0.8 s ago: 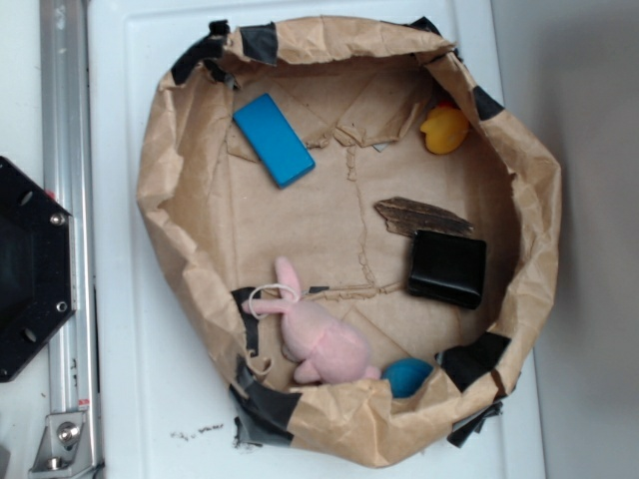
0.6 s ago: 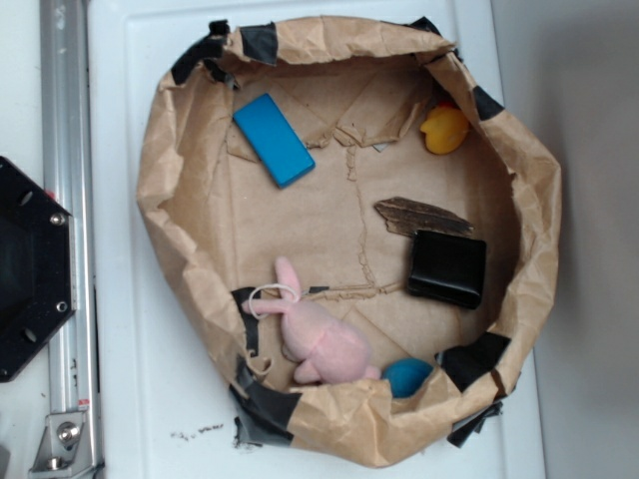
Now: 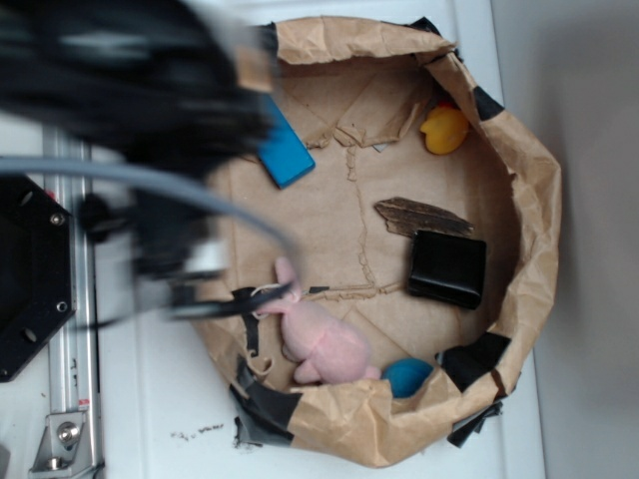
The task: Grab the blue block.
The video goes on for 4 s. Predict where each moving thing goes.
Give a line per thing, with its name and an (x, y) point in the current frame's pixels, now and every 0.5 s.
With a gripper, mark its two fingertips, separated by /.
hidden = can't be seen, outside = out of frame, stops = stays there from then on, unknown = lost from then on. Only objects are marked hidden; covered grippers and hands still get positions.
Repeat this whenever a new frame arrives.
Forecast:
robot's right gripper: (185, 109)/(193, 251) (344, 137)/(298, 228) (304, 135)/(235, 201) (311, 103)/(246, 167) (317, 107)/(258, 168) (346, 124)/(288, 183) (350, 141)/(306, 185) (333, 147)/(291, 195) (335, 147)/(313, 229)

